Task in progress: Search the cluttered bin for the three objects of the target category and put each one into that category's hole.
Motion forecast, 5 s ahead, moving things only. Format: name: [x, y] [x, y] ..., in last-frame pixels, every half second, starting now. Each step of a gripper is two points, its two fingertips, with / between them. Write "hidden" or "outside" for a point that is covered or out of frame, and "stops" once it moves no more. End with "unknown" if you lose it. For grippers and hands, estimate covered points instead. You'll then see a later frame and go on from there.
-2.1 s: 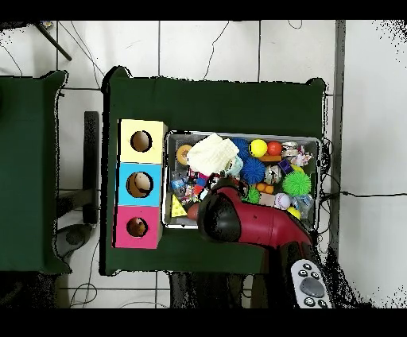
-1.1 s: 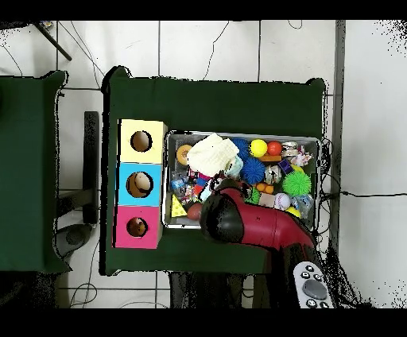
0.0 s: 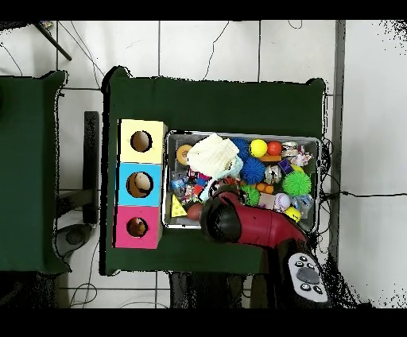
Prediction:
orange striped toy tiger: [230, 187] [230, 187] [230, 187] [230, 186] [230, 184] [232, 182] [231, 192] [227, 202] [221, 209] [204, 212] [180, 216]
gripper: [225, 182]/[237, 186] [226, 183]/[235, 186] [231, 185]/[231, 185] [231, 185]/[231, 185] [232, 183]/[232, 183] [236, 181]/[236, 181] [235, 190]/[235, 190] [232, 203]/[232, 203] [225, 211]/[225, 211] [208, 214]/[208, 214] [182, 217]/[182, 217]

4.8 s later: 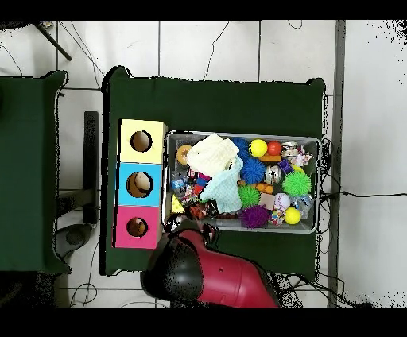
orange striped toy tiger: [195, 214] [168, 219] [158, 226] [151, 232] [153, 234] [150, 234] [145, 228] [143, 224] [142, 222] [139, 220] [140, 219]
gripper: [197, 215]/[197, 215] [175, 218]/[175, 218] [157, 227]/[157, 227] [155, 231]/[155, 231] [157, 234]/[157, 234] [153, 229]/[153, 229] [149, 224]/[149, 224] [147, 221]/[147, 221] [145, 216]/[145, 216] [138, 210]/[149, 215] [138, 208]/[151, 213]

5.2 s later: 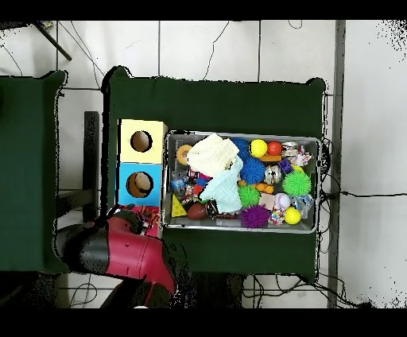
orange striped toy tiger: [141, 218] [143, 216] [145, 215] [149, 212] hidden hidden [147, 219] [146, 219] [142, 220] [140, 221] [137, 222]
gripper: [139, 207]/[151, 212] [143, 205]/[155, 211] [145, 204]/[157, 210] [154, 201]/[165, 208] [168, 197]/[179, 204] [163, 204]/[174, 212] [154, 210]/[165, 216] [153, 211]/[164, 217] [153, 214]/[165, 220] [154, 214]/[165, 220] [160, 217]/[171, 224]

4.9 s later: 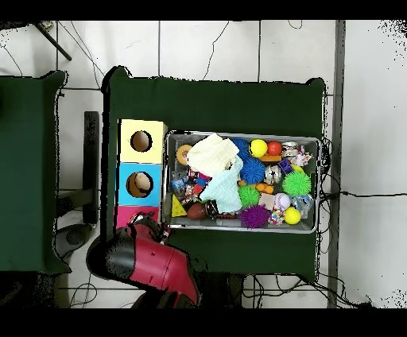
gripper: [158, 215]/[169, 222] [161, 222]/[172, 229] [161, 222]/[172, 229] [160, 222]/[171, 229] [160, 229]/[160, 229] [158, 230]/[158, 230] [157, 230]/[157, 230] [157, 229]/[157, 229] [154, 232]/[154, 232] stops

